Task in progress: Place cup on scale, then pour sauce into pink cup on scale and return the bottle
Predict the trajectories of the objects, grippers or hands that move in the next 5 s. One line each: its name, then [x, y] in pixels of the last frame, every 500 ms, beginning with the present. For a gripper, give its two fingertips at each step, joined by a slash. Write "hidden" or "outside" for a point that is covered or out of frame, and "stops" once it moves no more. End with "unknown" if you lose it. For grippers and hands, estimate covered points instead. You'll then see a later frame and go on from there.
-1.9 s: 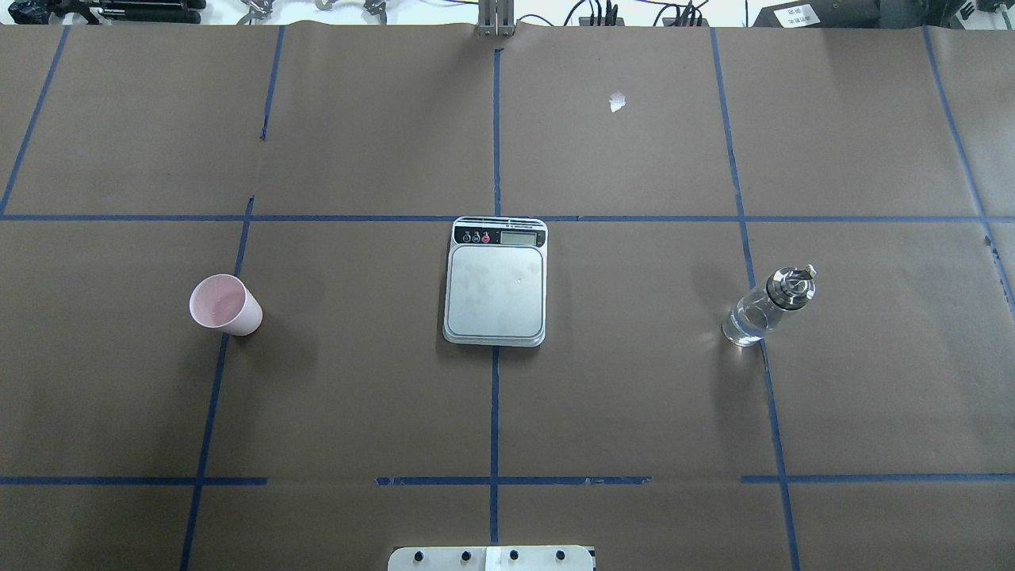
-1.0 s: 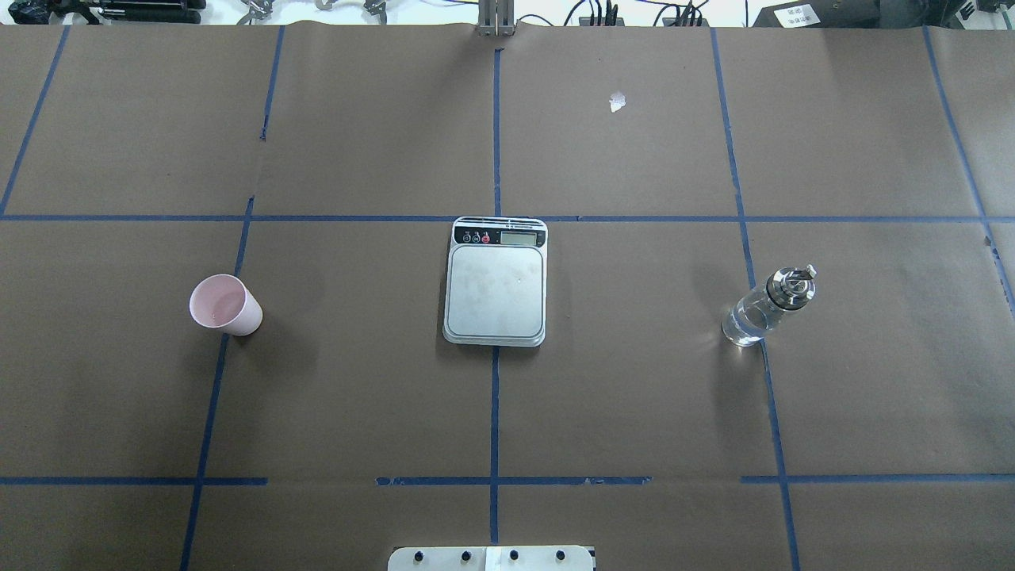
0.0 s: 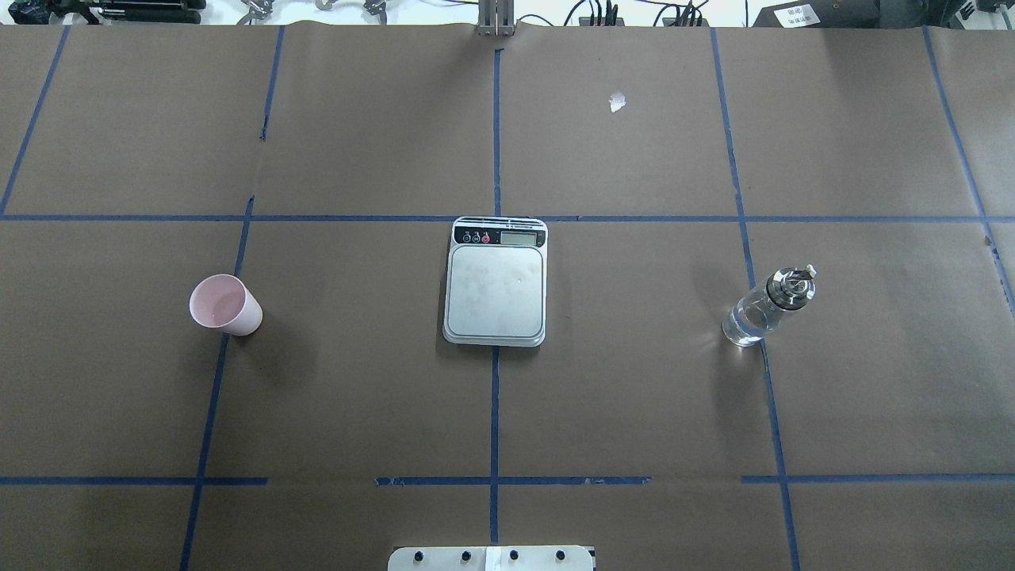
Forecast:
pink cup: [225, 306] [225, 306] [225, 306] [225, 309] [225, 312] [227, 313] [280, 292] [334, 270] [422, 232] [491, 228] [496, 236]
robot's left gripper: outside outside/[29, 156] [105, 244]/[149, 238] [162, 301]/[196, 298] [172, 315]/[201, 313] [192, 313]/[193, 312] [207, 307]/[208, 307] [280, 275]/[281, 275] [391, 227]/[392, 227] [465, 221]/[466, 221] [465, 227]/[467, 227]

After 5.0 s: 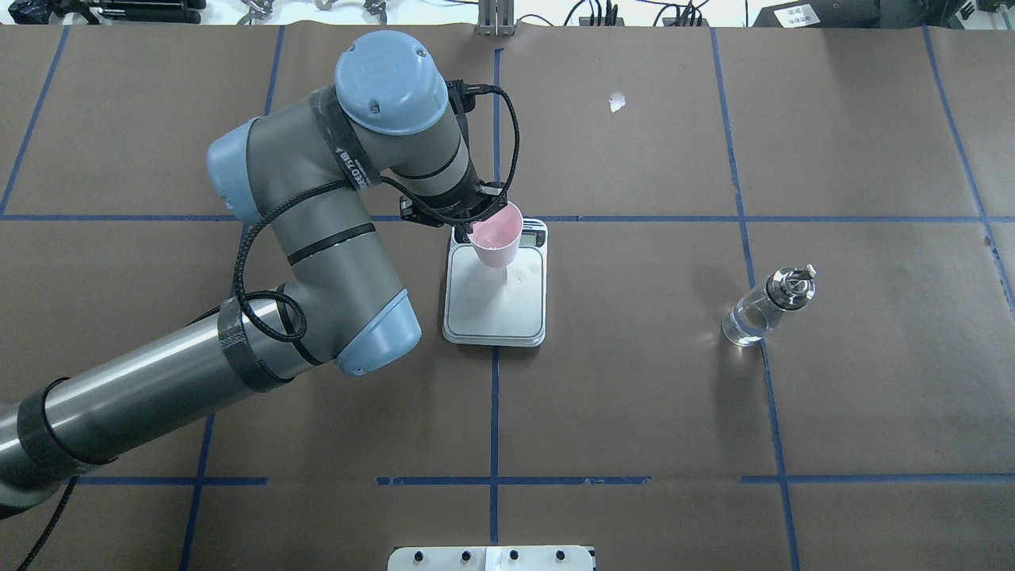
pink cup: [496, 235] [496, 250] [495, 265] stops
robot's left gripper: [467, 227]/[468, 226] [462, 246]/[463, 246] [466, 257]/[467, 256] [465, 264]/[472, 263] [438, 267]/[473, 266] [259, 203]/[332, 223] outside/[26, 127] outside outside stops
robot's right gripper: outside outside outside outside outside outside [894, 144]/[958, 158] [793, 217]/[860, 239] [768, 276]/[838, 296] [768, 301]/[835, 321] [767, 304]/[830, 325]

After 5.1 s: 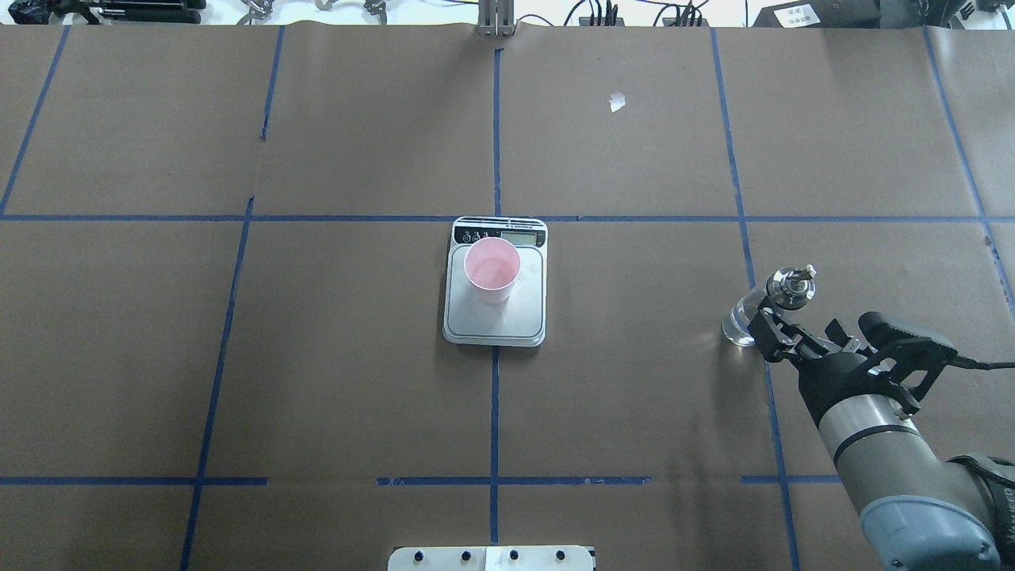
clear glass bottle with metal spout: [768, 306] [768, 306] [768, 306] [768, 306] [768, 306] [768, 306] [769, 306] [772, 304] [776, 303] [746, 303] [716, 303]
robot's right gripper: [765, 303]/[827, 324] [759, 303]/[821, 322] [742, 301]/[807, 317] [742, 304]/[807, 319] [733, 307]/[797, 321] [730, 305]/[793, 319] [737, 297]/[800, 312] [741, 293]/[804, 309] [751, 288]/[795, 300] [750, 268]/[798, 276] [709, 275]/[760, 270]

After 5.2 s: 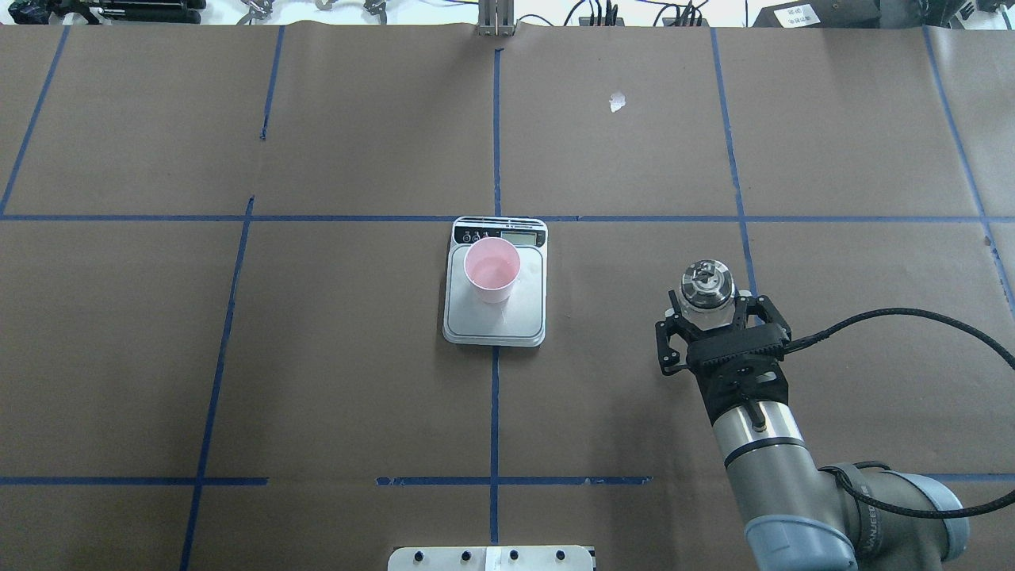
clear glass bottle with metal spout: [701, 303] [679, 285] [657, 267] [635, 250] [645, 223] [632, 217] [619, 215] [609, 212] [605, 208] [605, 202] [606, 197]
robot's right gripper: [673, 295]/[722, 281] [611, 306]/[655, 281] [594, 289]/[639, 263] [606, 250]/[647, 219] [627, 226]/[660, 194] [622, 223]/[645, 189] [605, 221]/[621, 188] [595, 217]/[606, 184] [599, 215]/[606, 185] [602, 208]/[605, 179] [601, 202]/[601, 174]

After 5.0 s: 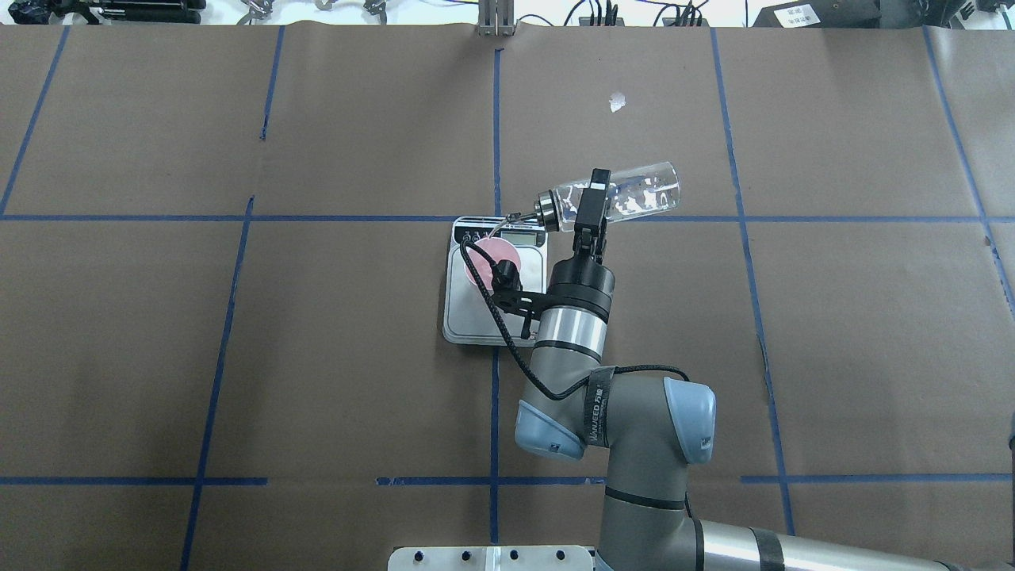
clear glass bottle with metal spout: [606, 197] [604, 199] [602, 201] [602, 204] [604, 208] [599, 224] [582, 247] [577, 256] [579, 258] [622, 263] [713, 273]
robot's right gripper: [601, 202]/[601, 174] [598, 204]/[598, 176] [597, 204]/[596, 177] [597, 205]/[597, 178] [598, 207]/[600, 180] [589, 223]/[598, 197] [569, 252]/[591, 227] [545, 262]/[580, 238] [542, 262]/[586, 243] [584, 258]/[630, 246] [680, 272]/[725, 261]

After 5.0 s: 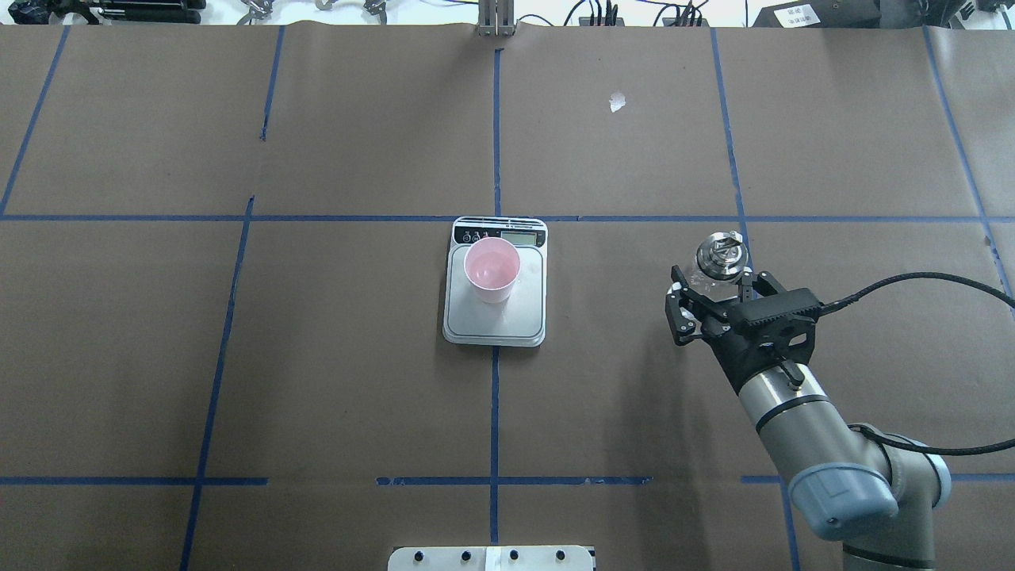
clear glass bottle with metal spout: [712, 273] [728, 283] [744, 293] [747, 294] stops
robot's right gripper: [676, 271]/[722, 260] [705, 287]/[747, 276] [714, 290]/[755, 278] [717, 289]/[758, 277] [721, 289]/[763, 277] [725, 291]/[766, 279] [728, 290]/[769, 279] [729, 291]/[770, 280] [726, 292]/[774, 279] [723, 296]/[781, 280] [728, 293]/[787, 278]

